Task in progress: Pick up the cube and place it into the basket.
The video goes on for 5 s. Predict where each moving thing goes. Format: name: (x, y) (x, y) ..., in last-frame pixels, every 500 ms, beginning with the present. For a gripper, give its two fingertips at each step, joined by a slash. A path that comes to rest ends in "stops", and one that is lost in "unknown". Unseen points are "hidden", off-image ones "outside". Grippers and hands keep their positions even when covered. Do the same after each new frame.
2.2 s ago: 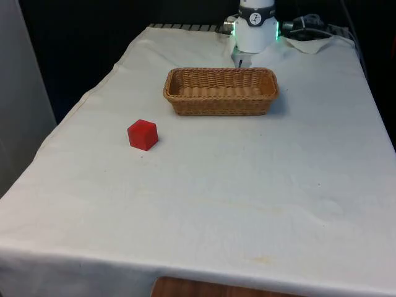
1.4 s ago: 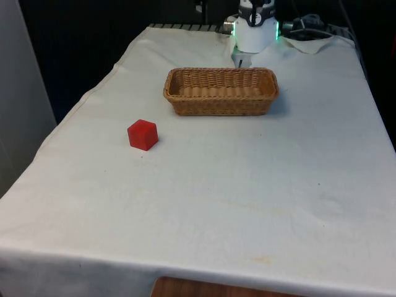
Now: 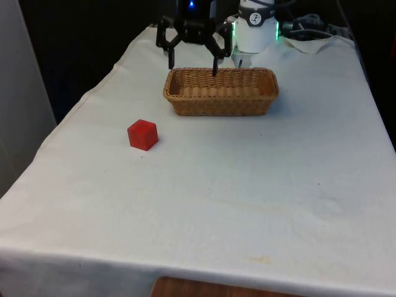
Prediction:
red cube: (143, 135) (143, 135) (143, 135) (143, 135) (143, 135) (143, 135) (143, 135) (143, 135) (143, 135) (144, 122) (152, 109)
black two-finger gripper: (171, 68)/(214, 75) (155, 80)/(197, 87) (143, 90)/(183, 98) (136, 99)/(175, 107) (129, 107)/(167, 115) (126, 114)/(163, 123) (126, 121)/(162, 129) (129, 125)/(158, 133) (132, 129)/(154, 136) (134, 115)/(155, 123) (143, 103)/(165, 110)

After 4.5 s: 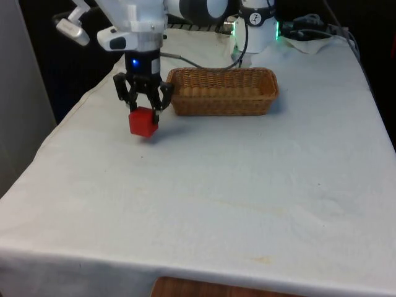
red cube: (144, 122) (152, 109) (158, 98) (162, 89) (168, 81) (176, 74) (187, 70) (199, 70) (210, 75) (214, 82) (216, 86)
black two-finger gripper: (134, 115)/(155, 123) (143, 103)/(165, 110) (148, 93)/(171, 99) (152, 84)/(174, 90) (158, 75)/(180, 81) (165, 69)/(188, 73) (177, 65)/(199, 69) (189, 66)/(211, 69) (200, 72)/(221, 74) (204, 79)/(225, 80) (206, 84)/(227, 85)

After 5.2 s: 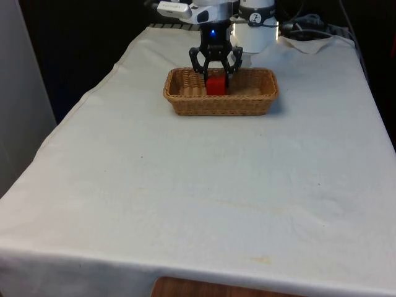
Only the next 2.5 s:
black two-finger gripper: (206, 86)/(227, 87) (203, 85)/(230, 85) (200, 84)/(233, 84) (197, 81)/(232, 81) (193, 78)/(229, 77) (189, 74)/(226, 73)

